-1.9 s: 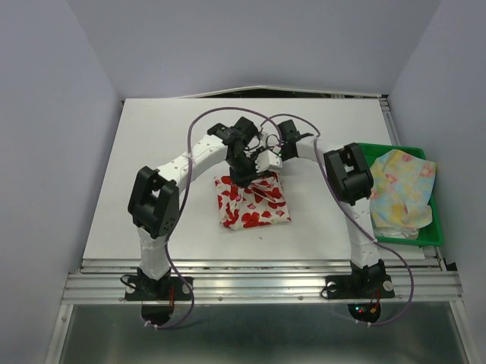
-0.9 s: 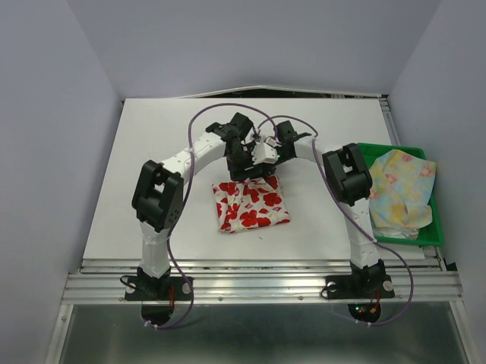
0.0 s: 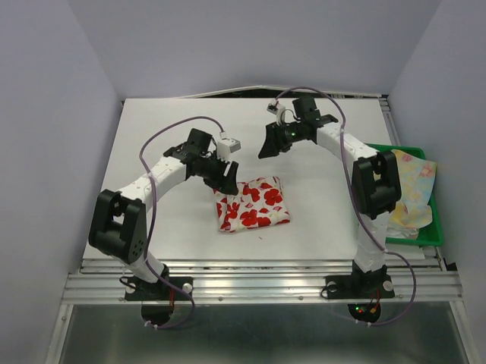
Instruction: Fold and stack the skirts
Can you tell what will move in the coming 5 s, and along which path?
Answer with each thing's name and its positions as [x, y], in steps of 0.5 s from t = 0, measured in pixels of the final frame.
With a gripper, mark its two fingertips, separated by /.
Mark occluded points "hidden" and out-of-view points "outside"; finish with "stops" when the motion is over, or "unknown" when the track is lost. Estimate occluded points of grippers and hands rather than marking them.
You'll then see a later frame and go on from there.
white skirt with red flowers: [251, 204] [251, 204] [248, 202] [243, 195] [242, 191] [242, 190] [236, 183] [194, 149] [170, 135] [166, 133] [166, 133]
robot's left gripper: [226, 186]/[237, 192] [229, 185]/[242, 191] [224, 184]/[224, 184] [219, 180]/[220, 180] [193, 133]/[216, 139] [231, 173]/[254, 179] [232, 182]/[253, 185] [177, 147]/[196, 146] [156, 129]/[174, 133] [150, 112]/[170, 121] [150, 107]/[174, 116]
robot's right gripper: [258, 157]/[264, 154] [265, 175]/[267, 174] [269, 183]/[270, 182] [269, 184]/[271, 183] [279, 149]/[296, 148] [300, 130]/[321, 130] [303, 131]/[325, 131] [307, 133]/[328, 134] [306, 136]/[327, 137] stops

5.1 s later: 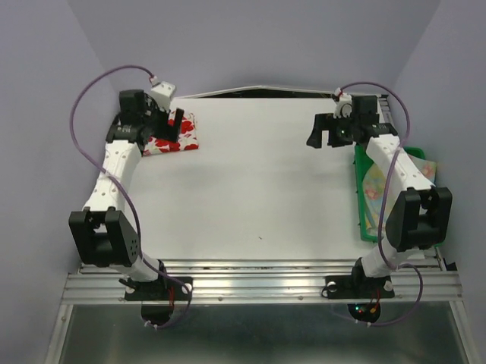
pastel floral skirt: [399, 193] [399, 193] [398, 193] [397, 194] [376, 127] [303, 165] [288, 194] [288, 194] [277, 188] [260, 177] [255, 174]
robot's left gripper: [158, 121]/[181, 131] [184, 150]/[205, 164] [184, 149]/[206, 162] [183, 151]/[205, 163] [160, 127]/[183, 131] [163, 130]/[185, 135] [197, 174]/[208, 188] [231, 191]/[236, 209] [238, 194]/[238, 194] [223, 190]/[223, 190] [227, 192]/[227, 192]
robot's right gripper: [308, 143]/[328, 141] [369, 172]/[396, 173] [387, 176]/[410, 180] [402, 168]/[402, 168] [397, 81]/[397, 81] [285, 182]/[287, 180] [297, 199]/[308, 184] [296, 195]/[308, 179] [306, 210]/[313, 201] [302, 159]/[315, 147] [270, 184]/[274, 169]

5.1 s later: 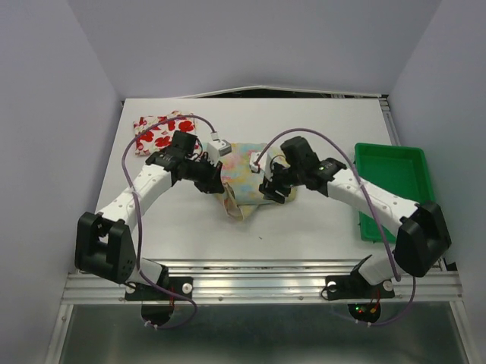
pastel floral skirt: [254, 174] [253, 173] [252, 172] [254, 163] [257, 154] [252, 166] [257, 172] [258, 172] [262, 167] [271, 155] [275, 162]
robot's left gripper: [224, 190]/[224, 190] [220, 191]/[220, 191] [220, 192]/[220, 192] [216, 190]/[216, 190] [186, 166]/[186, 166] [182, 184]/[188, 188] [188, 188]/[195, 211] [209, 202]/[207, 217] [213, 206]/[213, 206] [201, 126]/[201, 126] [181, 142]/[181, 142]
robot's right gripper: [263, 197]/[266, 182] [245, 199]/[246, 187] [237, 205]/[238, 194] [238, 189]/[238, 189] [298, 136]/[298, 136] [296, 172]/[296, 172] [295, 182]/[295, 182] [296, 181]/[296, 181] [302, 176]/[302, 176] [329, 122]/[329, 122] [345, 126]/[345, 126]

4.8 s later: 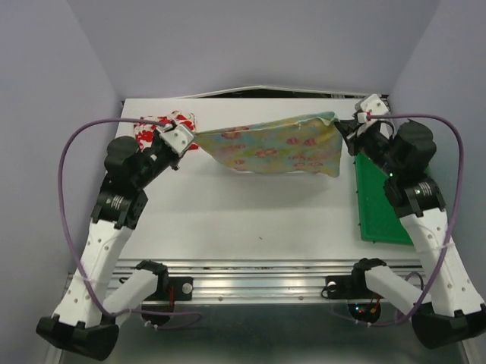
pastel floral skirt: [278, 146] [269, 187] [263, 192] [261, 182] [260, 179] [258, 180] [254, 187] [254, 187] [247, 199] [244, 209] [243, 212]
robot's left gripper: [190, 133]/[190, 133] [182, 152]/[182, 152] [207, 155]/[207, 155] [197, 119]/[217, 130] [178, 178]/[192, 187] [189, 193]/[190, 193] [190, 159]/[192, 160] [186, 142]/[197, 149] [205, 170]/[213, 175] [213, 166]/[220, 172] [207, 122]/[215, 133]
robot's right gripper: [339, 119]/[339, 119] [343, 133]/[343, 133] [312, 154]/[312, 154] [308, 134]/[328, 128] [311, 173]/[326, 168] [317, 197]/[317, 197] [279, 231]/[285, 223] [293, 179]/[299, 174] [303, 202]/[304, 201] [274, 235]/[277, 229] [284, 153]/[290, 147]

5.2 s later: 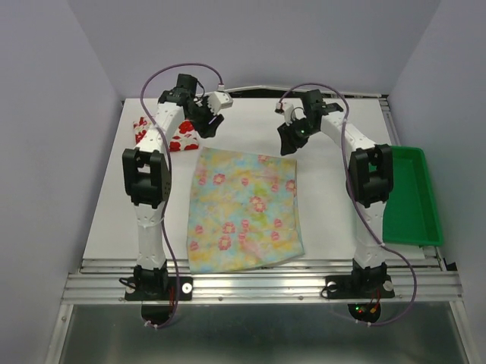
pastel floral skirt: [243, 212] [243, 212] [243, 212] [243, 211] [244, 204] [246, 197] [247, 195] [246, 198] stops
robot's left gripper: [209, 125]/[216, 136] [211, 145]/[216, 155] [209, 146]/[213, 154] [210, 148]/[212, 152] [211, 137]/[211, 137] [208, 122]/[208, 122] [199, 184]/[199, 184] [199, 180]/[199, 180] [196, 189]/[196, 189] [200, 216]/[201, 220] [198, 181]/[204, 197]
robot's right gripper: [281, 154]/[287, 149] [283, 163]/[287, 158] [285, 166]/[288, 162] [285, 167]/[289, 162] [290, 156]/[290, 156] [296, 133]/[296, 133] [288, 194]/[288, 194] [287, 182]/[287, 182] [293, 190]/[293, 190] [291, 215]/[291, 214] [280, 190]/[285, 179]

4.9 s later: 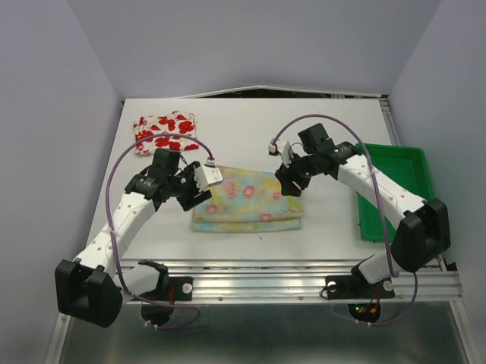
pastel floral skirt: [246, 201] [246, 198] [245, 188] stops
robot's left gripper: [197, 184]/[203, 201] [207, 181]/[213, 187] [213, 173]/[220, 180] [252, 169]/[258, 178] [273, 172]/[279, 182] [273, 182]/[276, 187] [274, 186]/[274, 186] [271, 187]/[271, 187] [270, 193]/[270, 193] [272, 196]/[273, 196] [261, 169]/[267, 179]
robot's right gripper: [282, 194]/[287, 182] [277, 192]/[281, 188] [262, 160]/[269, 154] [303, 163]/[311, 164] [297, 181]/[303, 183] [297, 186]/[297, 186] [296, 187]/[296, 187] [296, 187]/[296, 187] [296, 187]/[296, 187] [296, 187]/[296, 187] [297, 171]/[311, 176]

